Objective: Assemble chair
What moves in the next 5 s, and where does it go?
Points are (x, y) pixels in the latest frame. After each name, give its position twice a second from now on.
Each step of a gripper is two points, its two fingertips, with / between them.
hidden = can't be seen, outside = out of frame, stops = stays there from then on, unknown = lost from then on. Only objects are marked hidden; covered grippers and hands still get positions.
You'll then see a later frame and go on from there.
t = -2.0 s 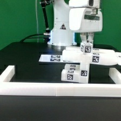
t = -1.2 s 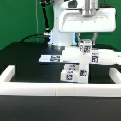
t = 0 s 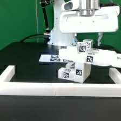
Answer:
white chair assembly: (87, 61) (87, 61) (87, 61) (87, 61) (87, 61) (87, 61) (86, 61) (85, 61) (83, 60) stops
gripper: (81, 45)/(95, 45) (79, 46)/(97, 45) (80, 45)/(95, 44) (82, 46)/(93, 44) (84, 46)/(90, 45) (84, 46)/(89, 45) (83, 46)/(90, 45) (84, 46)/(92, 46) (82, 46)/(96, 45) (81, 46)/(99, 45) (82, 46)/(96, 45)

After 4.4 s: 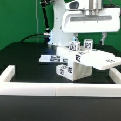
white chair assembly: (83, 60) (83, 60) (83, 60) (83, 60) (83, 60) (81, 59) (80, 59) stops
gripper: (81, 46)/(99, 45) (82, 46)/(97, 45) (83, 46)/(93, 45) (85, 46)/(90, 44) (86, 46)/(88, 45) (84, 46)/(89, 45) (83, 46)/(90, 45) (78, 46)/(93, 45) (81, 46)/(93, 45) (84, 46)/(90, 45) (86, 46)/(84, 45)

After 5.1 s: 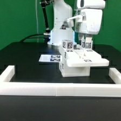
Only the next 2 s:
white chair assembly: (80, 59) (80, 59) (77, 58) (73, 58) (73, 58)
white cube nut with tags: (87, 44) (87, 44) (86, 44) (84, 44) (84, 44)
gripper: (87, 47)/(82, 45) (86, 47)/(81, 45) (82, 46)/(81, 46) (80, 46)/(80, 46) (81, 40)/(81, 39)

